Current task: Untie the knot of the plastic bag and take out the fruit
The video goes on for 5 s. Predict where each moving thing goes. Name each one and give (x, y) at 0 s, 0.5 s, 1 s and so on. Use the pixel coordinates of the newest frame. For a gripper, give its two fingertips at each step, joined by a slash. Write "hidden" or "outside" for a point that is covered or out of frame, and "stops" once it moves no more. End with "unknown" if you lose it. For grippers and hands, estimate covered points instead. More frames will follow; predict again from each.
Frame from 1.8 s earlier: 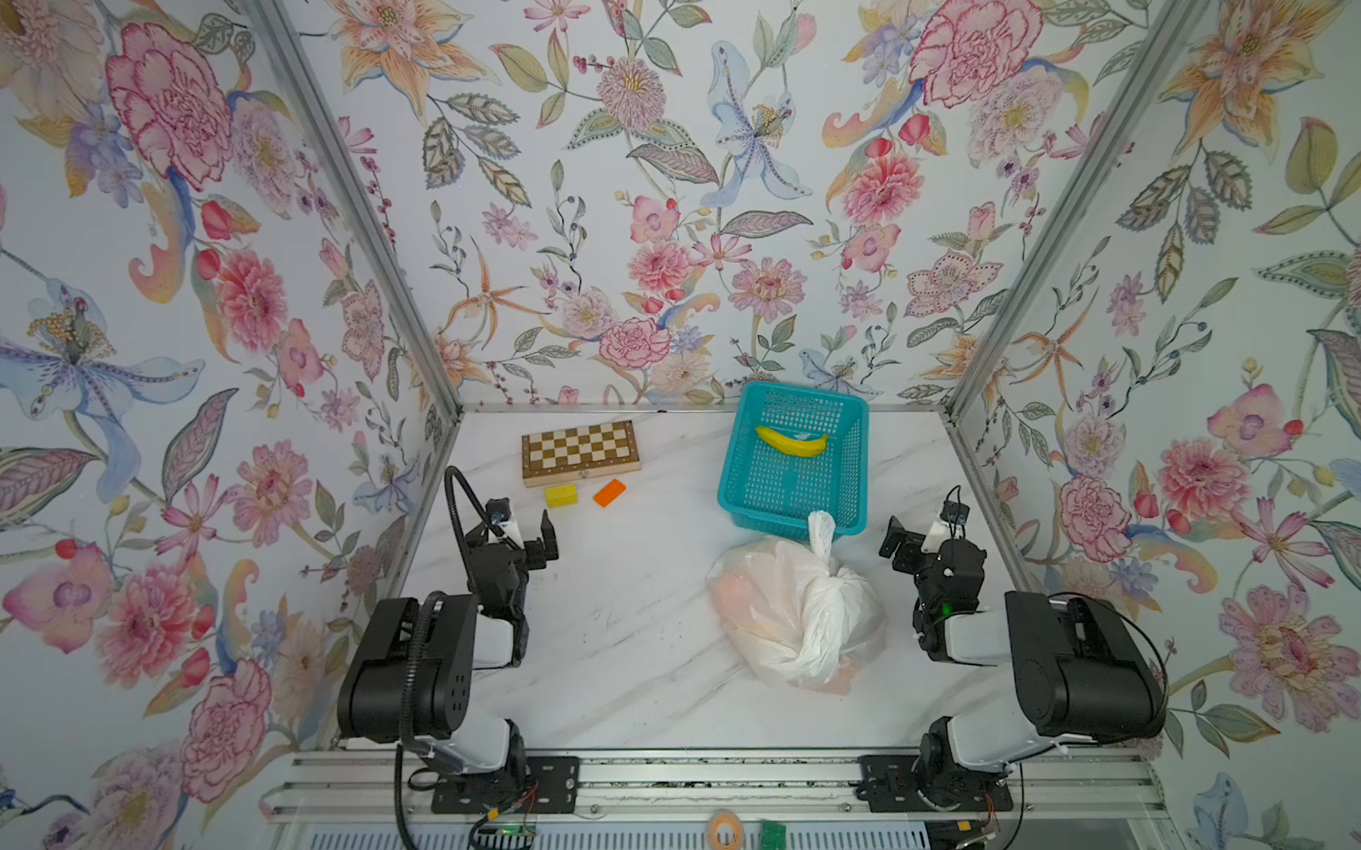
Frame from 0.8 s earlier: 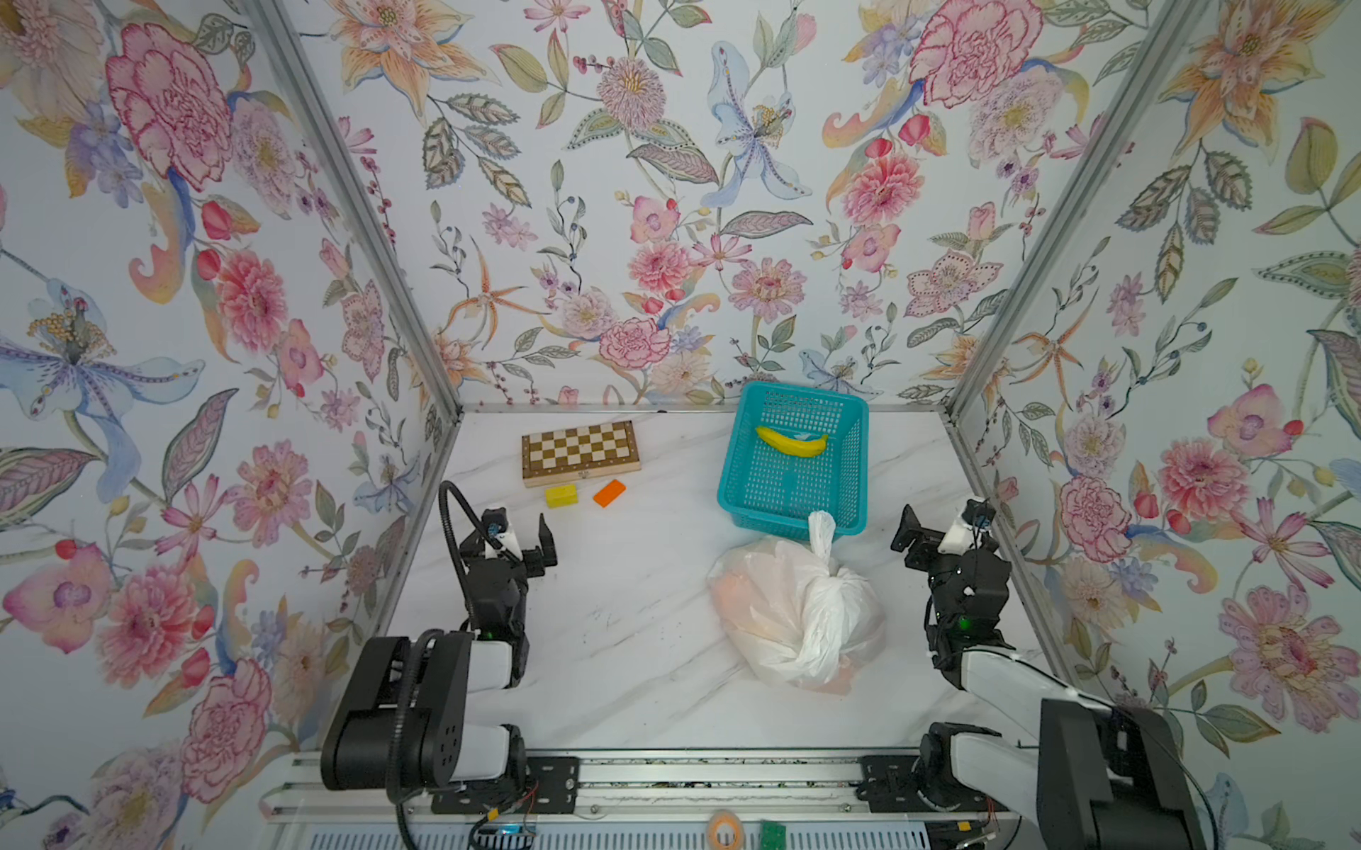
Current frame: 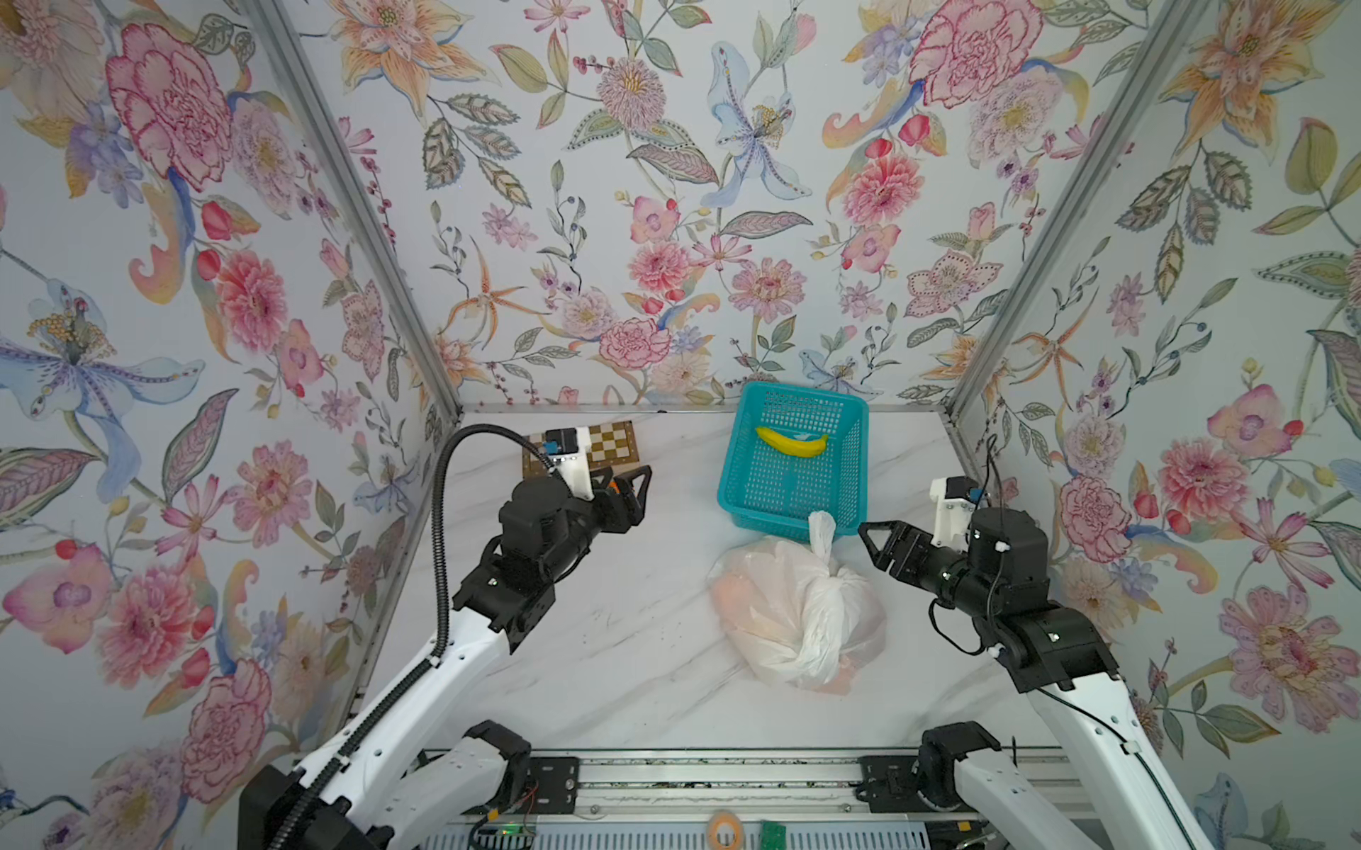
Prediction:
white plastic bag: (797, 608) (797, 608) (796, 608) (792, 608) (781, 606) (766, 603) (760, 602) (761, 603) (761, 603) (758, 597) (752, 589)
robot's left gripper: (614, 470)/(650, 470) (743, 511)/(777, 531) (782, 543)/(810, 566) (792, 561)/(808, 575) (778, 557)/(778, 558) (754, 544)/(756, 544) (727, 526)/(733, 529) (759, 502)/(788, 523) (763, 539)/(771, 546) (750, 515)/(751, 516) (706, 492)/(711, 494)
robot's right gripper: (862, 529)/(889, 539) (847, 578)/(871, 589) (833, 601)/(844, 606) (821, 603)/(821, 603) (808, 596)/(808, 596) (812, 596)/(812, 596) (825, 600)/(829, 602) (806, 567)/(831, 568) (795, 568)/(807, 566) (807, 572)/(807, 572) (818, 594)/(828, 594)

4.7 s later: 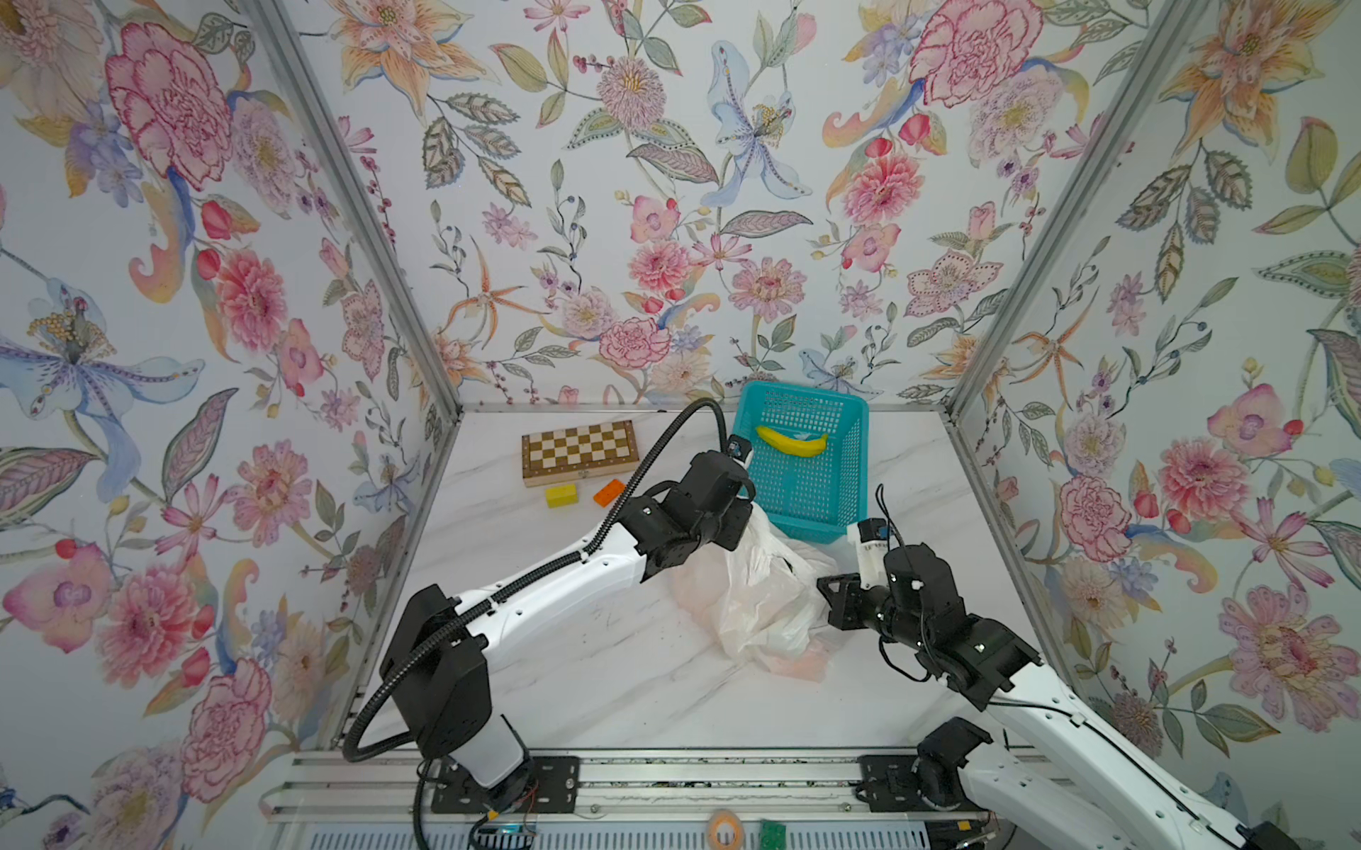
white plastic bag: (755, 593) (750, 587) (745, 582) (740, 576) (742, 576) (745, 578) (746, 580) (735, 557) (721, 541) stops
robot's left gripper: (729, 502)/(731, 502) (711, 493)/(716, 495) (716, 497)/(716, 498) (688, 499)/(689, 499) (672, 497)/(694, 506) (694, 470)/(736, 515) (721, 480)/(728, 540) (729, 431)/(730, 432) (720, 416)/(734, 422) (683, 434)/(712, 434) (694, 481)/(735, 472)
robot's right gripper: (817, 582)/(817, 582) (805, 564)/(826, 561) (753, 529)/(763, 524) (790, 525)/(790, 525) (810, 518)/(810, 518) (807, 517)/(807, 517) (807, 514)/(807, 514) (806, 527)/(806, 527) (758, 626)/(765, 619) (778, 506)/(804, 501) (746, 479)/(759, 482)

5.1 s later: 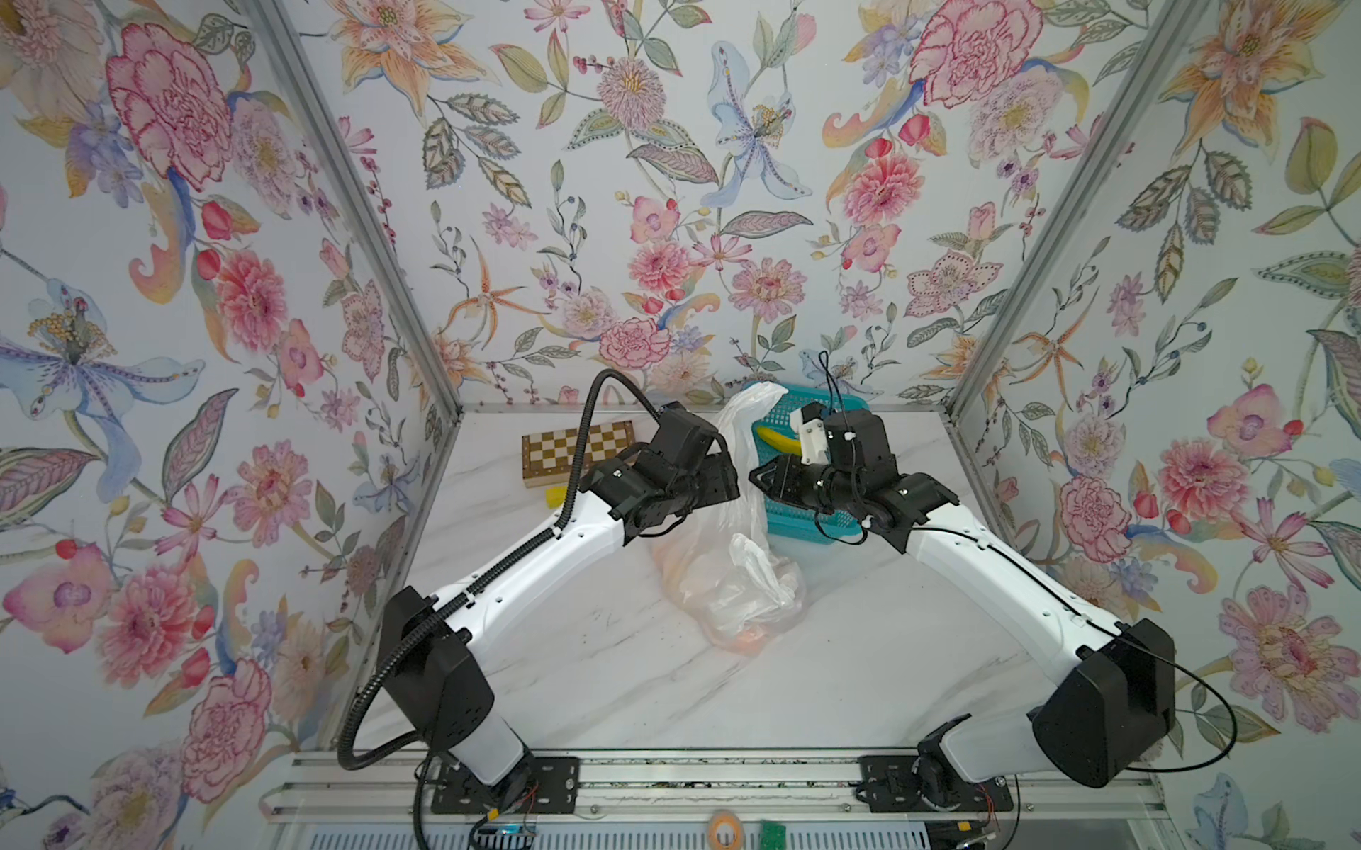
robot's left gripper: (694, 485)/(736, 474) (708, 502)/(754, 492) (719, 504)/(729, 502) (633, 494)/(634, 494) (600, 512)/(641, 508) (652, 448)/(698, 484) (672, 472)/(706, 515) (674, 497)/(702, 532) (671, 485)/(693, 500) (657, 477)/(701, 491) (684, 524)/(714, 527)
robot's right gripper: (751, 475)/(761, 477) (752, 488)/(752, 488) (761, 495)/(761, 495) (829, 501)/(829, 501) (840, 522)/(856, 524) (803, 496)/(829, 493) (726, 519)/(755, 517) (756, 567)/(756, 567) (744, 672)/(745, 672) (735, 626)/(760, 619) (762, 567)/(787, 567)

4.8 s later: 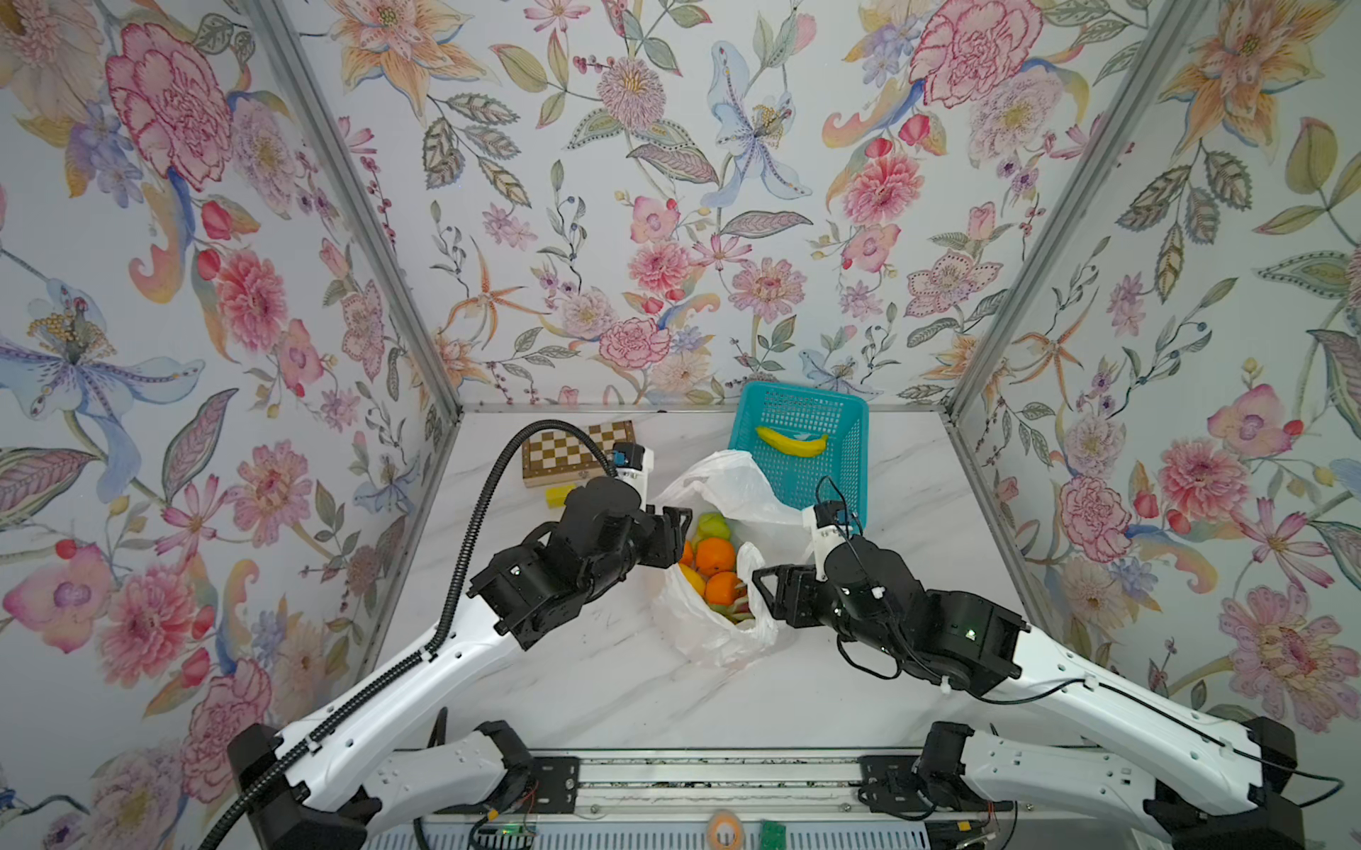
white plastic bag: (725, 557) (726, 575) (726, 592) (722, 595) (719, 593) (715, 589) (722, 576) stops
round yellow fruit: (689, 580) hidden hidden hidden hidden hidden hidden (710, 542) (731, 527) (755, 510) (775, 493)
robot's left gripper: (657, 511)/(691, 515) (716, 529)/(737, 529) (687, 587)/(710, 588) (663, 584)/(703, 586) (657, 581)/(703, 581) (664, 580)/(700, 580) (677, 560)/(714, 561) (691, 536)/(725, 547) (705, 514)/(736, 539) (742, 477)/(770, 517) (754, 484)/(779, 527)
robot's right gripper: (754, 576)/(785, 575) (746, 611)/(752, 609) (728, 664)/(734, 662) (724, 663)/(739, 659) (722, 660)/(748, 653) (754, 583)/(792, 586) (756, 555)/(795, 565) (746, 535)/(780, 552) (778, 500)/(805, 511) (756, 502)/(782, 500) (754, 509)/(774, 507)

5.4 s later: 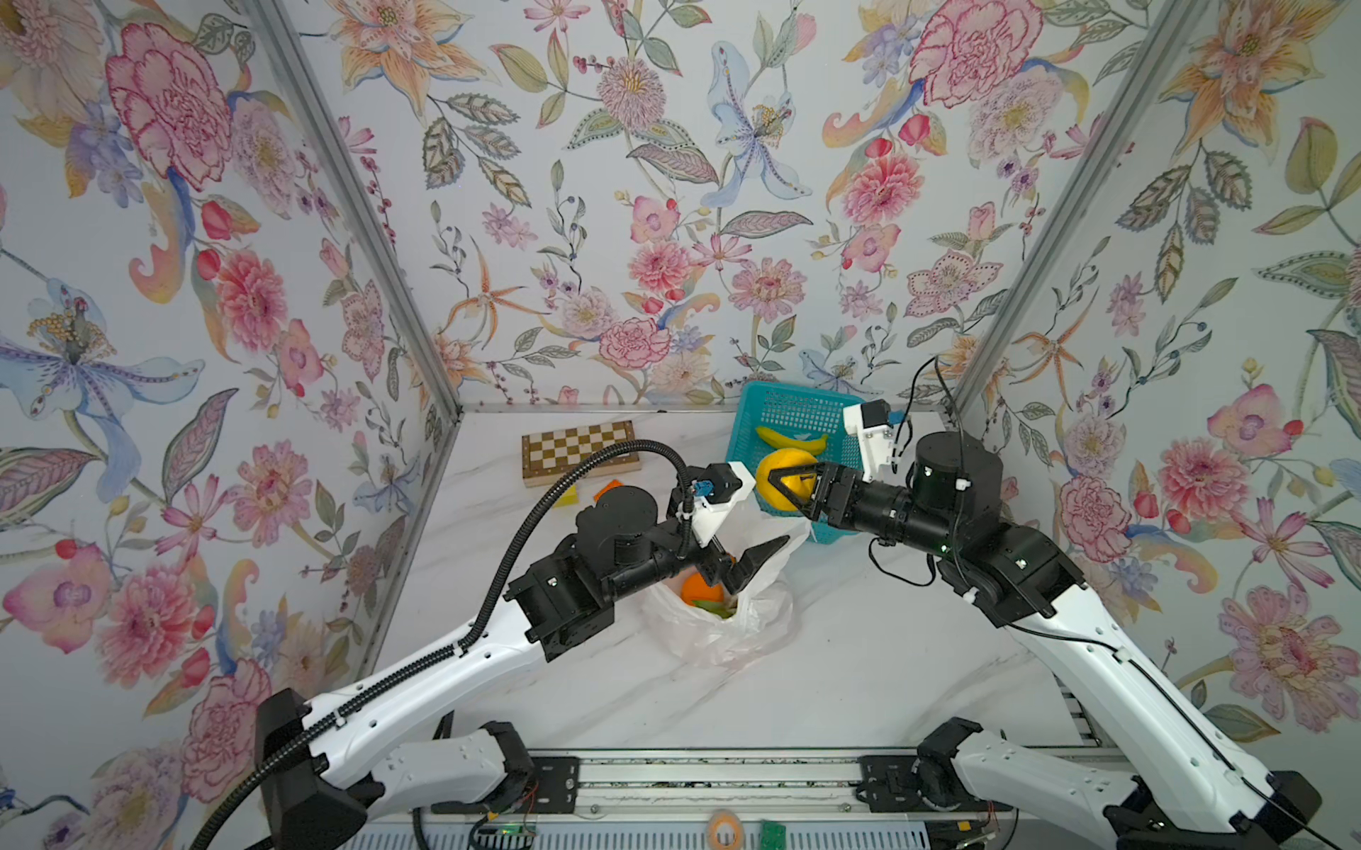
round yellow fruit: (787, 480) (810, 427) (786, 439) (769, 448) stops
robot's left gripper: (743, 478)/(787, 538) (718, 479)/(775, 520) (708, 480)/(768, 515) (678, 465)/(739, 490) (672, 477)/(722, 489) (681, 519)/(712, 523) (678, 580)/(704, 584) (672, 611)/(706, 615) (676, 585)/(719, 590) (678, 581)/(722, 588) (689, 580)/(717, 585)
robot's right gripper: (775, 480)/(796, 483) (797, 423)/(821, 437) (771, 419)/(793, 432) (756, 439)/(776, 453) (763, 440)/(796, 459) (767, 414)/(806, 429) (731, 518)/(773, 521) (732, 614)/(776, 617) (732, 631)/(771, 634) (734, 621)/(780, 626) (735, 613)/(783, 618)

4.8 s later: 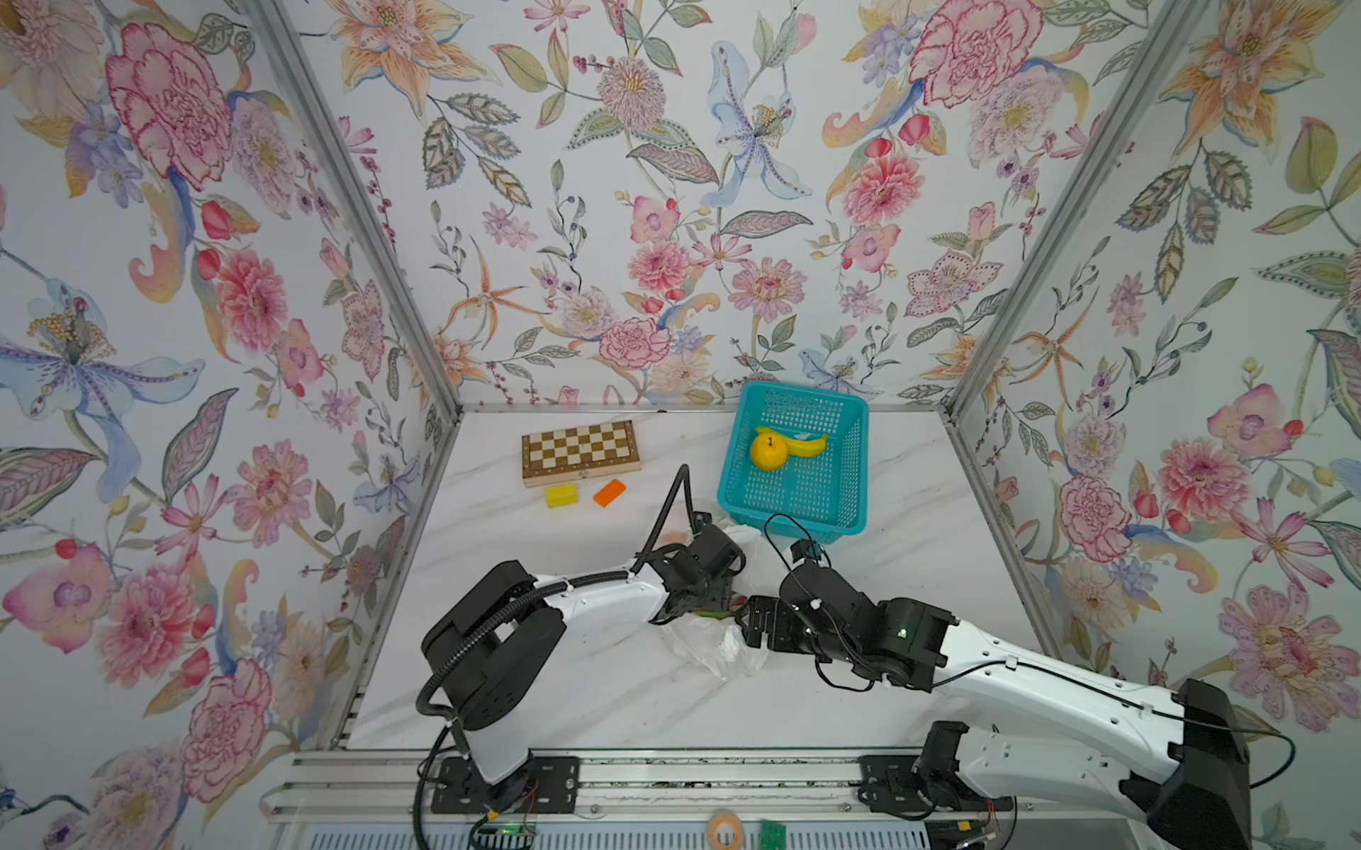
white plastic bag: (715, 597) (717, 595) (724, 588) (728, 584) (731, 581) (733, 571) stops
orange: hidden hidden (726, 586) (730, 581) (731, 577) (733, 550) (737, 542) (742, 537) (762, 514) (803, 461) (821, 421)
robot's left gripper: (683, 579)/(721, 586) (695, 576)/(722, 581) (711, 566)/(737, 574) (722, 555)/(746, 568) (722, 552)/(745, 565) (722, 531)/(746, 528) (724, 531)/(746, 522) (724, 529)/(756, 514) (692, 511)/(739, 498) (667, 505)/(721, 514) (682, 510)/(735, 530)
robot's right gripper: (735, 615)/(783, 620) (739, 605)/(788, 611) (752, 572)/(800, 583) (761, 556)/(807, 570) (779, 541)/(812, 550) (756, 546)/(782, 543) (732, 551)/(757, 543) (729, 544)/(744, 539) (747, 543)/(760, 538) (798, 457)/(814, 460) (809, 414)/(825, 424)

